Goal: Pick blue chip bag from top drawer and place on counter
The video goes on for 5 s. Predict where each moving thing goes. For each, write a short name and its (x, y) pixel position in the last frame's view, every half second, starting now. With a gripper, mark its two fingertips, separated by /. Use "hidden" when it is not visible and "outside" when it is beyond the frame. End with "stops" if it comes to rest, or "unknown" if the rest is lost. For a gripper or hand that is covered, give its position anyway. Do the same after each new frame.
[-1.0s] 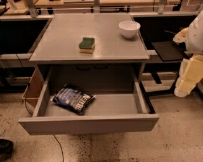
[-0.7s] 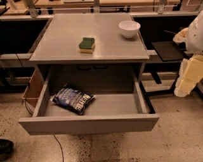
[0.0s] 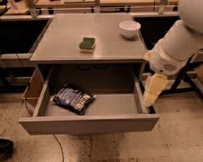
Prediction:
blue chip bag: (72, 99) (72, 99) (72, 99) (72, 99) (72, 99) (72, 99) (72, 99) (72, 99) (70, 99) (71, 94) (76, 89)
robot gripper: (147, 104)/(145, 98) (132, 108)/(131, 100) (124, 109)/(123, 101) (112, 108)/(112, 100) (95, 105)/(97, 97) (83, 106)/(85, 97) (73, 109)/(76, 99) (68, 109)/(72, 100) (67, 106)/(69, 102) (71, 99)/(73, 96) (78, 94)/(79, 91)

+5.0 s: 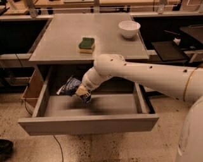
blue chip bag: (76, 89) (85, 84) (91, 76) (97, 64) (103, 53) (106, 47) (107, 44) (107, 43) (108, 42) (109, 42) (110, 42)
robot gripper: (78, 94)/(79, 91) (87, 89)/(89, 86) (94, 80)/(95, 78) (99, 68)/(100, 66) (104, 58)/(105, 55) (107, 51)/(108, 49) (108, 48)/(109, 46) (109, 47)/(109, 45) (109, 46)/(110, 44) (110, 50)/(110, 43) (110, 53)/(110, 41)

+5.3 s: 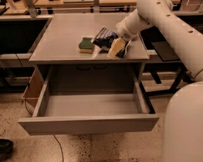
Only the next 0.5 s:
robot gripper: (111, 55)/(110, 40) (118, 58)/(116, 42)

